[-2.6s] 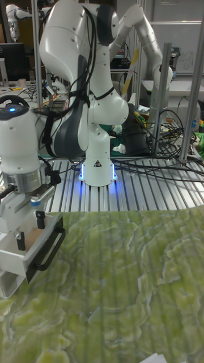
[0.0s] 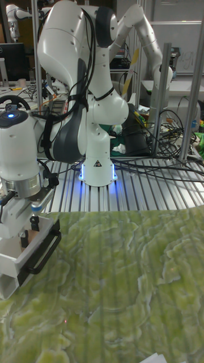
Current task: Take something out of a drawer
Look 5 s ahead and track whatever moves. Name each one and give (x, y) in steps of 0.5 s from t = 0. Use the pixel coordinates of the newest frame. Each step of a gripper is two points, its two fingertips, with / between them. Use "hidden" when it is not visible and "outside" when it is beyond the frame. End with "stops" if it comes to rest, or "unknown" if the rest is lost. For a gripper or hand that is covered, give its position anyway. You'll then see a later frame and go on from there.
wooden block: (31, 243) (27, 233) (25, 228) (26, 231) (27, 233) (27, 236) (28, 238) (29, 235) (35, 227) (44, 216) (53, 205)
robot gripper: (25, 247)/(36, 234) (21, 237)/(31, 223) (19, 232)/(28, 218) (19, 234)/(29, 220) (19, 236)/(29, 223) (20, 239)/(31, 225) (20, 241)/(32, 227) (21, 237)/(33, 224) (28, 229)/(38, 217) (39, 218)/(45, 206) (50, 207)/(52, 196)

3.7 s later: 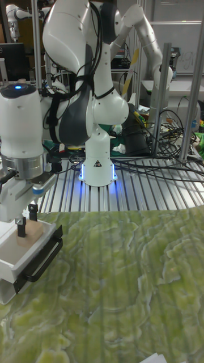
wooden block: (30, 233) (39, 222) (47, 211) (56, 200) (71, 199) (78, 207) (81, 211) (82, 214) (83, 216) (90, 222) (100, 231)
robot gripper: (22, 236)/(34, 223) (33, 225)/(41, 213) (44, 214)/(48, 202) (55, 202)/(55, 192) (72, 201)/(66, 190) (81, 208)/(72, 197) (85, 212)/(75, 202) (88, 214)/(75, 205) (90, 216)/(75, 208) (97, 223)/(81, 214) (107, 232)/(92, 224)

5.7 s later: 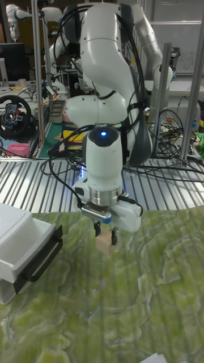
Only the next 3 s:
wooden block: (106, 242) (107, 245) (107, 249) (105, 252) (103, 256) (102, 258) (102, 258)
robot gripper: (114, 244)/(98, 236) (114, 248)/(99, 240) (115, 251)/(99, 243) (116, 253)/(97, 243) (118, 254)/(95, 242) (119, 253)/(93, 241) (118, 248)/(91, 237)

